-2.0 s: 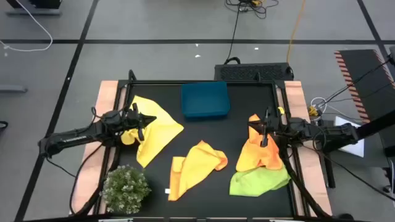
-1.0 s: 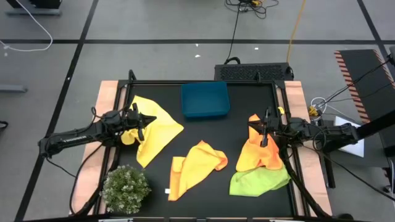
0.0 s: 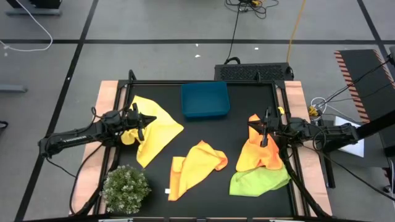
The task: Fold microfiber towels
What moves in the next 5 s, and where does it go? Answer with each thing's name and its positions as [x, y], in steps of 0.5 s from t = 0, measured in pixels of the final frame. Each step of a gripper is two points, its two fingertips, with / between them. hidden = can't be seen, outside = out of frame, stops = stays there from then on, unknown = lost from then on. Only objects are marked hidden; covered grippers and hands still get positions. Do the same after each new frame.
left gripper: [157, 117]/[157, 118] [157, 117]/[157, 118] [157, 117]/[157, 118] [157, 117]/[157, 118] [157, 117]/[157, 118] [157, 117]/[157, 118] [160, 121]/[160, 123] [166, 130]/[165, 131] [171, 138]/[171, 139] [170, 144]/[169, 146] [168, 151]/[167, 152]

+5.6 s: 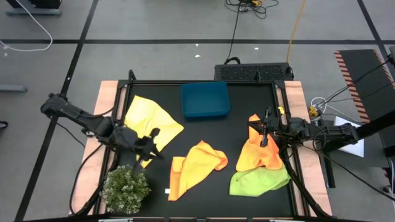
orange microfiber towel: [195, 168] [195, 168] [195, 168] [195, 168] [195, 168] [195, 168] [195, 167] [196, 166] [195, 167] [188, 157] [187, 162]
left gripper: [165, 158]/[164, 160] [168, 176]/[166, 180] [172, 194]/[169, 200] [176, 176]/[171, 185] [177, 166]/[170, 177] [178, 165]/[170, 178] [177, 167]/[172, 177] [178, 162]/[176, 167] [180, 155]/[178, 158] [181, 149]/[180, 151] [180, 150]/[180, 152]

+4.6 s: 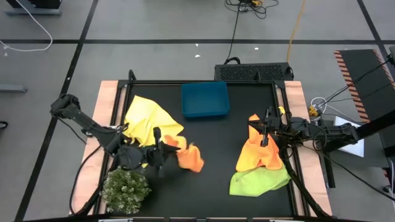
orange microfiber towel: [186, 154] [187, 163] [188, 161] [188, 151] [188, 141] [188, 135] [189, 135] [189, 136] [190, 139] stops
left gripper: [181, 148]/[180, 150] [180, 150]/[180, 152] [180, 145]/[180, 147] [181, 135]/[181, 136] [181, 124]/[181, 126] [183, 118]/[184, 120] [185, 117]/[186, 119] [185, 121]/[186, 123] [185, 126]/[186, 128] [184, 128]/[185, 130] [176, 126]/[176, 128]
right gripper: [248, 122]/[248, 124] [249, 119]/[249, 121] [247, 119]/[247, 121] [243, 122]/[243, 124] [239, 125]/[239, 126] [230, 127]/[230, 128] [218, 129]/[218, 131] [209, 137]/[209, 141] [202, 141]/[202, 149] [199, 146]/[199, 151] [208, 141]/[208, 143]

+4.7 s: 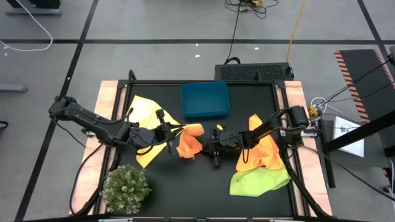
orange microfiber towel: [190, 141] [191, 139] [197, 146] [195, 152] [194, 156] [194, 156] [194, 156] [194, 153] [195, 143] [196, 151] [191, 162]
left gripper: [183, 128]/[184, 129] [170, 125]/[171, 127] [165, 135]/[166, 137] [162, 145]/[162, 147] [163, 149]/[164, 150] [162, 149]/[162, 150] [162, 149]/[162, 150] [162, 145]/[162, 147] [161, 132]/[161, 134] [157, 141]/[157, 143] [151, 140]/[151, 141]
right gripper: [199, 149]/[199, 151] [214, 136]/[214, 138] [223, 143]/[223, 145] [225, 155]/[225, 157] [221, 157]/[221, 160] [222, 156]/[222, 163] [222, 154]/[222, 160] [224, 151]/[224, 154] [230, 138]/[230, 140] [234, 149]/[234, 151] [233, 150]/[233, 152]

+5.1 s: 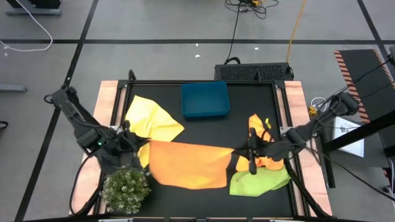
orange microfiber towel: [190, 164] [192, 150] [196, 145] [197, 147] [196, 150] stops
left gripper: [150, 139]/[150, 141] [157, 128]/[157, 130] [162, 123]/[162, 125] [161, 127]/[161, 129] [160, 140]/[161, 142] [162, 148]/[162, 150] [163, 150]/[163, 152] [163, 152]/[163, 154] [163, 152]/[163, 154] [163, 151]/[163, 154] [165, 149]/[164, 155]
right gripper: [233, 150]/[233, 152] [232, 133]/[232, 135] [235, 126]/[235, 128] [232, 135]/[232, 136] [230, 151]/[230, 153] [227, 154]/[227, 157] [227, 152]/[226, 157] [226, 151]/[225, 158] [229, 155]/[227, 162] stops

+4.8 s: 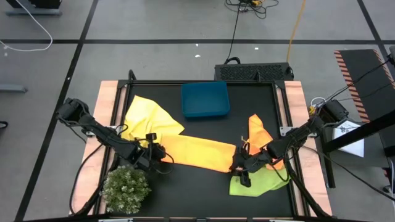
left gripper: [164, 150]/[164, 155] [168, 146]/[166, 156] [167, 148]/[165, 157] [167, 148]/[165, 157] [166, 151]/[164, 160] [166, 153]/[163, 162] [165, 154]/[161, 164] [165, 156]/[161, 165] [165, 156]/[161, 164] [166, 157]/[162, 164] [175, 162]/[174, 164]
right gripper: [233, 157]/[230, 168] [225, 151]/[225, 157] [233, 147]/[232, 154] [232, 135]/[232, 141] [227, 136]/[227, 142] [223, 139]/[223, 146] [220, 142]/[220, 149] [217, 146]/[217, 153] [217, 148]/[217, 156] [216, 152]/[216, 159] [203, 159]/[204, 162]

